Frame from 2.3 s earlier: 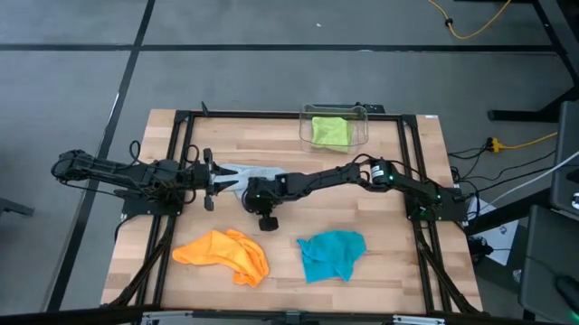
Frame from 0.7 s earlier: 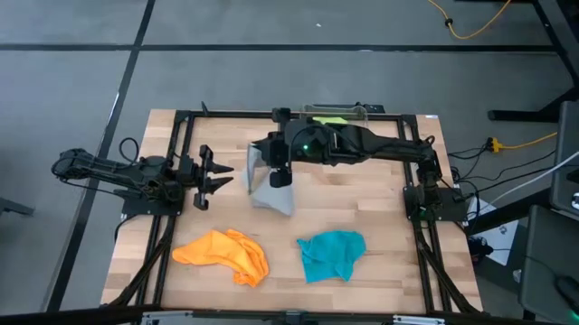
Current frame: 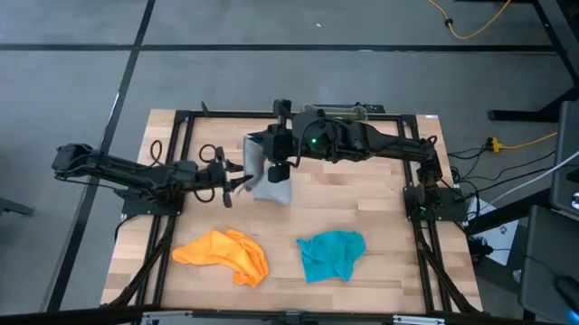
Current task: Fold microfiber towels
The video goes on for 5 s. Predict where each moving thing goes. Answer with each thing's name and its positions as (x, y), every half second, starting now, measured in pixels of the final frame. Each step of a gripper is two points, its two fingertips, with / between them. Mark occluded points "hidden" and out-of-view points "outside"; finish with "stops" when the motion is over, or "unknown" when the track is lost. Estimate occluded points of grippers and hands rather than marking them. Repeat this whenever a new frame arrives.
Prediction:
light gray towel: (267, 172) (268, 168) (272, 167) (277, 166) (269, 159) (256, 148) (245, 133) (242, 124) (243, 123) (249, 119) (247, 123)
robot's left gripper: (252, 169)/(254, 176) (252, 167)/(253, 173) (251, 170)/(252, 176) (252, 168)/(252, 168) (226, 134)/(226, 134) (195, 119)/(195, 119) (181, 104)/(181, 104) (176, 108)/(176, 108) (173, 111)/(173, 111) (174, 111)/(174, 111) (169, 107)/(169, 107)
robot's right gripper: (249, 137)/(249, 136) (254, 130)/(255, 129) (255, 130)/(255, 129) (260, 125)/(260, 125) (286, 121)/(286, 121) (270, 110)/(270, 110) (262, 89)/(262, 89) (271, 92)/(271, 92) (272, 92)/(272, 91) (281, 77)/(281, 77) (281, 86)/(281, 85)

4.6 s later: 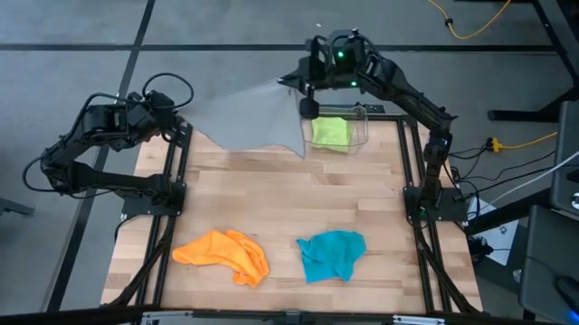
light gray towel: (251, 118) (246, 125) (239, 140) (242, 166) (244, 190) (252, 197) (253, 192) (254, 188) stops
robot's left gripper: (174, 111)/(174, 111) (166, 103)/(166, 103) (173, 120)/(173, 120) (187, 154)/(187, 154) (184, 189)/(184, 189) (205, 182)/(205, 182) (216, 162)/(216, 162) (215, 152)/(218, 154) (232, 160)/(236, 165) (284, 200)/(285, 205) (292, 202)/(293, 208)
robot's right gripper: (282, 79)/(282, 78) (280, 87)/(280, 87) (274, 114)/(274, 113) (269, 172)/(269, 172) (274, 233)/(273, 232) (273, 231)/(273, 231) (287, 194)/(287, 194) (295, 182)/(297, 176) (309, 195)/(310, 186) (328, 193)/(326, 185) (318, 191)/(315, 183)

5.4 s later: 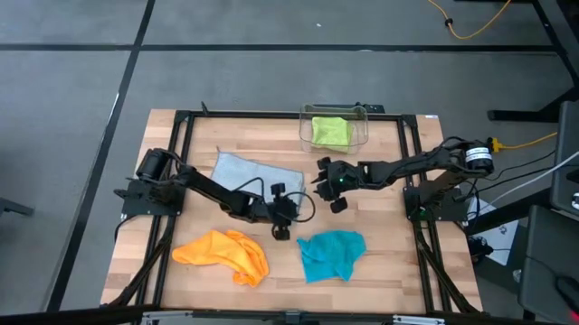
robot's left gripper: (298, 208)/(298, 215) (295, 212)/(295, 224) (293, 213)/(294, 225) (295, 214)/(296, 226) (294, 220)/(294, 221) (290, 223)/(290, 223) (255, 199)/(255, 199) (238, 194)/(242, 200) (213, 180)/(218, 186) (212, 169)/(218, 175) (215, 168)/(221, 174)
robot's right gripper: (314, 192)/(311, 184) (306, 194)/(304, 185) (304, 199)/(299, 184) (305, 196)/(300, 184) (306, 191)/(306, 190) (300, 190)/(300, 190) (272, 175)/(272, 175) (268, 174)/(266, 161) (281, 212)/(276, 200) (270, 220)/(265, 210) (272, 213)/(272, 211)

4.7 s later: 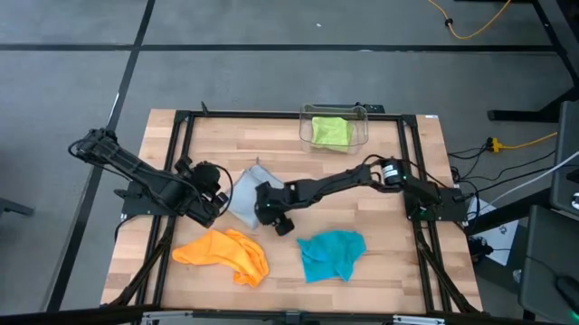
light gray towel: (254, 196) (265, 187) (289, 149) (320, 109) (334, 112) (330, 123) (328, 126) stops
robot's left gripper: (214, 170)/(220, 176) (218, 160)/(225, 166) (221, 161)/(228, 166) stops
robot's right gripper: (268, 217)/(263, 207) (279, 203)/(279, 202) (298, 147)/(298, 146) (329, 95)/(329, 95) (342, 96)/(343, 95) (329, 135)/(331, 128) (328, 129)/(331, 117) (327, 145)/(330, 137) (332, 133)/(336, 125) (343, 184)/(345, 175) (337, 243)/(336, 233)

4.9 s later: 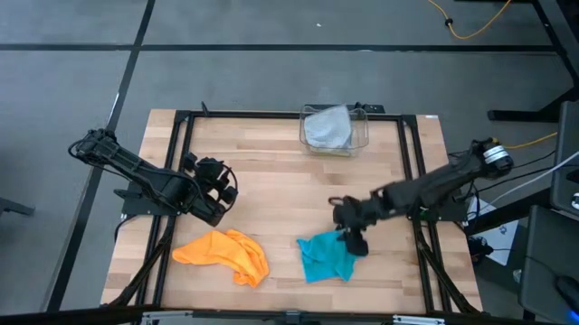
teal towel: (330, 255) (330, 255) (327, 254) (308, 249) (280, 215) (282, 218) (284, 217) (283, 215) (282, 211) (281, 206) (283, 203)
robot's left gripper: (225, 162)/(231, 168) (225, 161)/(232, 167) (226, 162)/(233, 167) (242, 176)/(247, 182) (274, 191)/(276, 199) (278, 196)/(279, 205) (282, 204)/(282, 213) (277, 202)/(277, 204) (279, 197)/(279, 197) (276, 182)/(276, 182) (271, 174)/(271, 174)
robot's right gripper: (337, 240)/(337, 231) (319, 254)/(317, 243) (311, 255)/(308, 245) (294, 223)/(294, 223) (286, 214)/(286, 213) (290, 211)/(290, 211) (290, 211)/(290, 211) (291, 212)/(290, 211) (291, 212)/(290, 211) (299, 222)/(299, 220) (293, 236)/(292, 234)

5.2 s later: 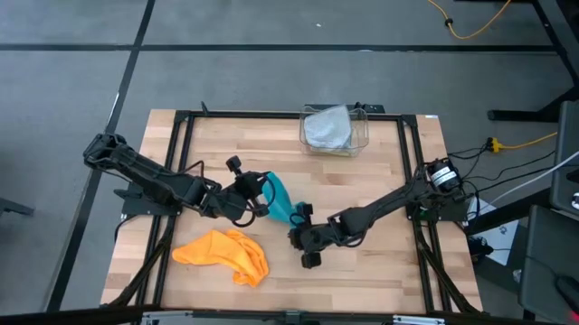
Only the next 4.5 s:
teal towel: (283, 201) (282, 198) (292, 189) (290, 188) (287, 187) (284, 187) (279, 187) (270, 194) (273, 204) (286, 211)
robot's right gripper: (289, 237)/(289, 235) (278, 236)/(278, 227) (296, 196)/(299, 185) (282, 207)/(284, 196) (275, 198)/(281, 188) (266, 192)/(273, 182) (267, 197)/(272, 189) (265, 213)/(265, 212) (281, 225)/(281, 224) (294, 236)/(294, 228)

